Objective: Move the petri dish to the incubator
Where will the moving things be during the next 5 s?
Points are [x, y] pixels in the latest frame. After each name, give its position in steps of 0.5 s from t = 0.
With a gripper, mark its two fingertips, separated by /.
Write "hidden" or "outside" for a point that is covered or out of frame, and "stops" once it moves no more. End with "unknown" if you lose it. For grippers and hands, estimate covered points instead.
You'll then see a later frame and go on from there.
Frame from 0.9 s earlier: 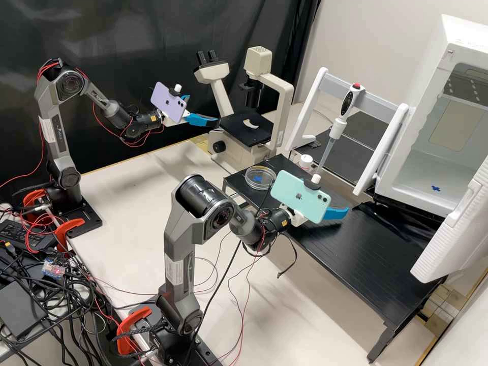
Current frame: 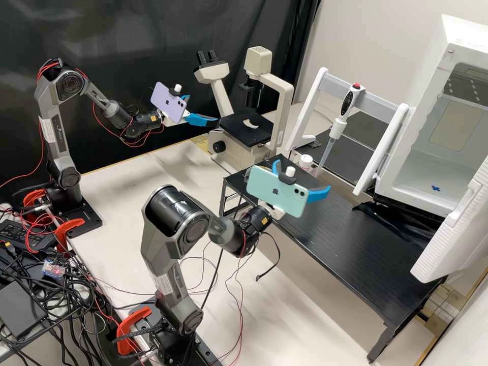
clear petri dish: [260, 178] hidden hidden hidden hidden hidden [354, 195] [404, 201] hidden hidden hidden
robot's right gripper: [325, 191]/[282, 167] [280, 181]/[236, 169] [274, 183]/[246, 174] [274, 183]/[246, 174] [276, 183]/[249, 174] [287, 187]/[259, 177] [354, 203]/[325, 185] [425, 215]/[396, 190] [454, 209]/[426, 185] [456, 199]/[429, 177] [462, 207]/[421, 175]

